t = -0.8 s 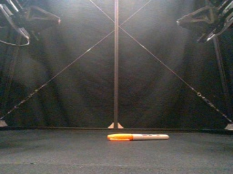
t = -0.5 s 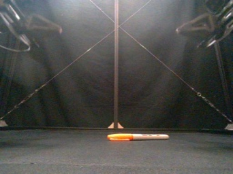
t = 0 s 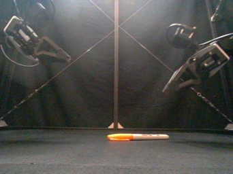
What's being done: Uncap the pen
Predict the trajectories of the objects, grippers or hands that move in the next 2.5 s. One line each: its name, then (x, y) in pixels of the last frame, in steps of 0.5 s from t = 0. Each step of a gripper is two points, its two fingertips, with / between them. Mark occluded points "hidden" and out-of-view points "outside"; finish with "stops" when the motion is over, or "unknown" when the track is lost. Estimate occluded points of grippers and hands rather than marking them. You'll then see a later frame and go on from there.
white pen with orange cap: (138, 137) (138, 137) (134, 124) (129, 111) (125, 98) (125, 99)
robot's left gripper: (65, 63)/(62, 60) (72, 78)/(65, 69) (79, 79)/(74, 71) (94, 87)/(91, 80) (100, 96)/(101, 90) (100, 96)/(101, 93)
robot's right gripper: (161, 95)/(158, 97) (154, 117)/(147, 117) (151, 122)/(149, 122) (141, 93)/(139, 94) (140, 90)/(139, 91) (142, 91)/(140, 92)

